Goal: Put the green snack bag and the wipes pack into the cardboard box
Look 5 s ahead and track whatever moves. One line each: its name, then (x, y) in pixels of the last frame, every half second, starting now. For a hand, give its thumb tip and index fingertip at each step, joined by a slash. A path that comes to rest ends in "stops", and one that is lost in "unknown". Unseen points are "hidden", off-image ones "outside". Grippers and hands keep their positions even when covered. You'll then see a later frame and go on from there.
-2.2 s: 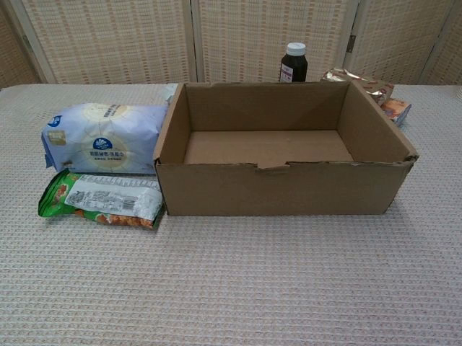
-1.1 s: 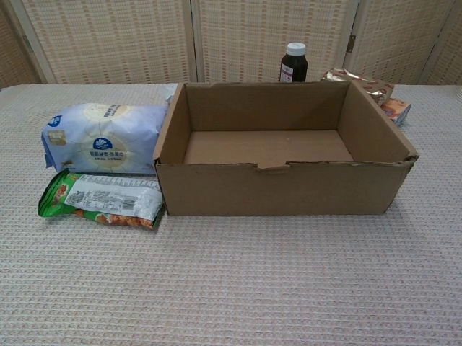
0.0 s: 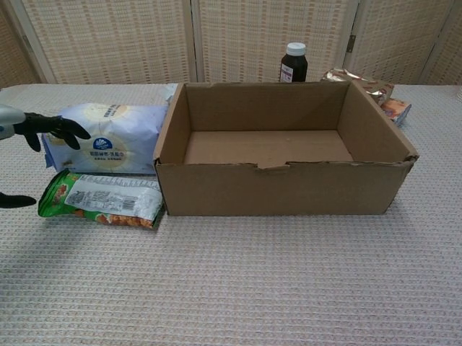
green snack bag: (102, 200) (102, 200) (102, 200) (102, 200) (94, 195) (69, 171) (81, 97) (176, 26) (250, 33) (271, 94) (269, 172)
five-fingered robot hand: (35, 201)/(90, 137) (64, 203)/(113, 151) (74, 206)/(120, 161) (81, 215)/(123, 173) (84, 209)/(114, 172) (62, 186)/(83, 146) (71, 115)/(90, 69) (170, 43)/(183, 0) (238, 45)/(255, 0) (251, 44)/(281, 0) (196, 61)/(238, 15)

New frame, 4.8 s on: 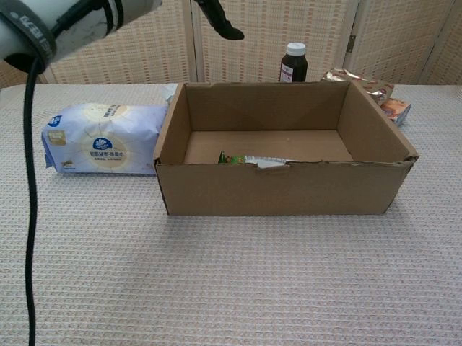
light blue wipes pack: (105, 138) (105, 138) (105, 138) (105, 138) (101, 128) (89, 74) (141, 27) (251, 41) (298, 58) (291, 108) (289, 132)
five-fingered robot hand: (243, 37)/(283, 0) (124, 97)/(171, 37) (101, 140)/(146, 94) (95, 147)/(129, 104) (88, 138)/(117, 95) (75, 83)/(105, 37) (123, 28)/(152, 0) (226, 47)/(251, 0) (263, 62)/(285, 0) (226, 49)/(262, 0) outside

